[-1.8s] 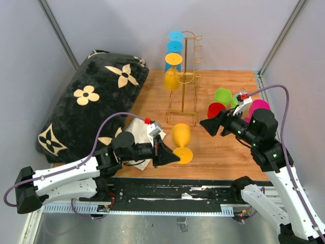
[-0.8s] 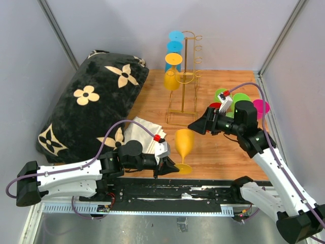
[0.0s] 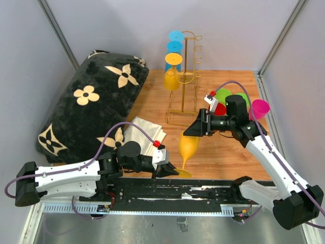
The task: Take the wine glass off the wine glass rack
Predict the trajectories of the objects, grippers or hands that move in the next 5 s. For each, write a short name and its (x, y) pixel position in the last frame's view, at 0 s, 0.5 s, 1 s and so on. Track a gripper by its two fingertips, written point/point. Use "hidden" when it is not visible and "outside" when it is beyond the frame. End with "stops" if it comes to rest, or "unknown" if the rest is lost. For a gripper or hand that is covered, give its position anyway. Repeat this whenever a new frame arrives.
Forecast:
yellow wine glass: (188, 149) (187, 149) (186, 149) (184, 151) (182, 152) (183, 151) (183, 151) (187, 148) (194, 145) (201, 142) (216, 138)
robot's left gripper: (179, 173)/(179, 174) (178, 172)/(178, 172) (177, 175)/(176, 175) (174, 175)/(174, 175) (170, 177)/(170, 177) (170, 176)/(170, 176) (168, 173)/(168, 174) (168, 173)/(168, 173) (168, 167)/(168, 173) (169, 151)/(173, 173) (162, 137)/(175, 152)
robot's right gripper: (184, 133)/(190, 133) (184, 134)/(188, 133) (184, 135)/(186, 134) (187, 141)/(188, 139) (187, 138)/(191, 136) (185, 137)/(187, 136) (186, 139)/(186, 138) (185, 141)/(185, 140) (187, 142)/(187, 141) (194, 139)/(194, 139) (214, 131)/(215, 131)

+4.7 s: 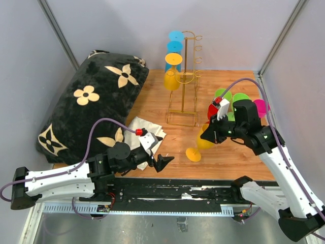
yellow wine glass: (204, 140) (226, 137) (234, 132) (234, 125) (234, 122) stops
robot's left gripper: (163, 139)/(174, 156) (162, 137)/(175, 151) (161, 135)/(175, 147) (158, 133)/(173, 140) (156, 134)/(172, 139) stops
robot's right gripper: (201, 136)/(202, 136) (225, 130)/(226, 130) (228, 129)/(229, 129) (231, 120)/(232, 120) (229, 118)/(230, 118) (228, 117)/(230, 117) (230, 116)/(231, 116) (230, 116)/(231, 116) (231, 115)/(232, 116) (232, 112)/(234, 113) (233, 108)/(238, 108)

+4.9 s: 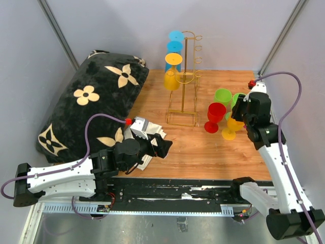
robot's left gripper: (155, 136)/(172, 141) (146, 123)/(164, 123) (142, 102)/(157, 100) (147, 79)/(157, 71) (160, 62)/(166, 54) (162, 64)/(167, 56) (163, 61)/(166, 57) (165, 59)/(168, 55) stops
robot's right gripper: (234, 108)/(239, 109) (218, 111)/(226, 111) (208, 118)/(220, 117) (207, 120)/(218, 118) (206, 122)/(217, 121) (205, 122)/(216, 121) (205, 122)/(216, 122) (204, 122)/(215, 122) (204, 122)/(215, 122) (204, 123)/(215, 123) (205, 124)/(217, 124)

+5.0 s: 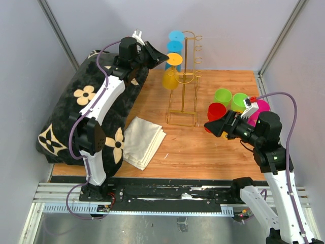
yellow wine glass: (172, 73) (172, 73) (169, 68) (168, 68) (167, 68) (161, 65) (148, 73) (161, 102) (182, 136) (182, 134) (184, 129)
robot's left gripper: (167, 58)/(168, 57) (167, 59)/(168, 58) (167, 54)/(168, 54) (167, 53)/(167, 53) (165, 53)/(165, 53) (160, 52)/(160, 51) (146, 57)/(147, 57) (152, 105)/(152, 104) (178, 131)/(178, 131) (177, 129)/(177, 129) (180, 136)/(181, 137)
robot's right gripper: (205, 124)/(217, 124) (206, 124)/(218, 124) (206, 124)/(218, 125) (206, 124)/(218, 125) (206, 124)/(218, 125) (207, 125)/(219, 126) (207, 125)/(219, 126) (203, 121)/(212, 123) (193, 126)/(197, 127) (184, 135)/(184, 135) (185, 134)/(185, 134)

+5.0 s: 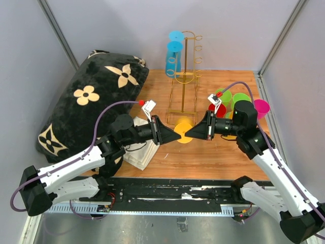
yellow wine glass: (184, 129) (186, 144) (188, 152) (188, 153) (191, 147) (219, 139) (246, 138) (251, 135) (251, 130) stops
robot's left gripper: (181, 136)/(181, 137) (182, 162)/(182, 162) (175, 175)/(175, 175) (172, 175)/(172, 175) (171, 158)/(172, 173) (168, 144)/(175, 166) (161, 138)/(172, 156) (156, 136)/(170, 151) (154, 135)/(169, 147) (147, 134)/(164, 140) (146, 136)/(164, 142)
robot's right gripper: (185, 134)/(185, 134) (198, 121)/(208, 117) (186, 136)/(192, 134) (188, 141)/(188, 140) (192, 144)/(192, 144) (214, 133)/(214, 133) (241, 133)/(242, 133) (248, 128)/(249, 128) (250, 122)/(251, 123) (252, 119)/(259, 123) (234, 108)/(250, 113)

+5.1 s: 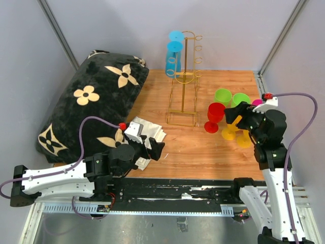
blue wine glass: (174, 61) (174, 61) (174, 61) (174, 61) (174, 61) (174, 61) (173, 61) (171, 62) (170, 59) (166, 57) (167, 54)
robot's left gripper: (147, 136)/(164, 142) (134, 114)/(152, 115) (128, 81)/(143, 79) (144, 54)/(156, 49) (156, 57)/(164, 50) (161, 52)/(167, 44) (164, 50)/(167, 45) (169, 47)/(171, 44) (168, 44)/(168, 44) (166, 42)/(167, 42) (164, 38)/(164, 38)
robot's right gripper: (226, 109)/(240, 112) (209, 118)/(219, 116) (206, 123)/(214, 120) stops

